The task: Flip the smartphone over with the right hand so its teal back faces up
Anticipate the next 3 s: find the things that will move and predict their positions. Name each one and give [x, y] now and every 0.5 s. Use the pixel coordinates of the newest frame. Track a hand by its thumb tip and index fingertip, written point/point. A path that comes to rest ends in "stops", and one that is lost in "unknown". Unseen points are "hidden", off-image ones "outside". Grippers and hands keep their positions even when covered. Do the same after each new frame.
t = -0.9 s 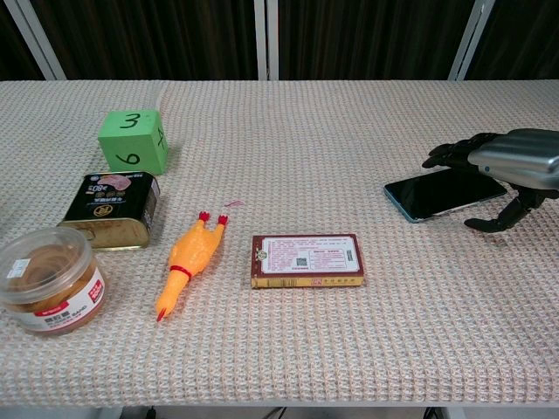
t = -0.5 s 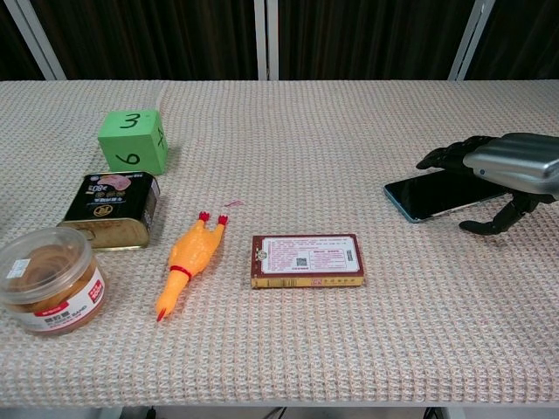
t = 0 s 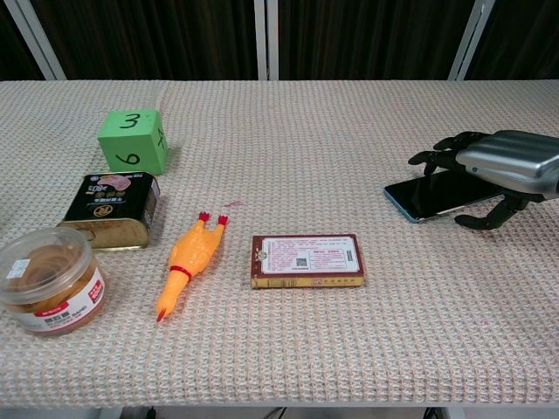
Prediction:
teal smartphone: [445, 192] [444, 192] [436, 183] [437, 172] [440, 160] [441, 167] [441, 172]
robot hand: [456, 219]/[410, 161] [447, 213]/[411, 178] [439, 198]/[416, 179] [433, 177]/[417, 168] [431, 133]/[414, 142] [454, 109]/[432, 68] outside

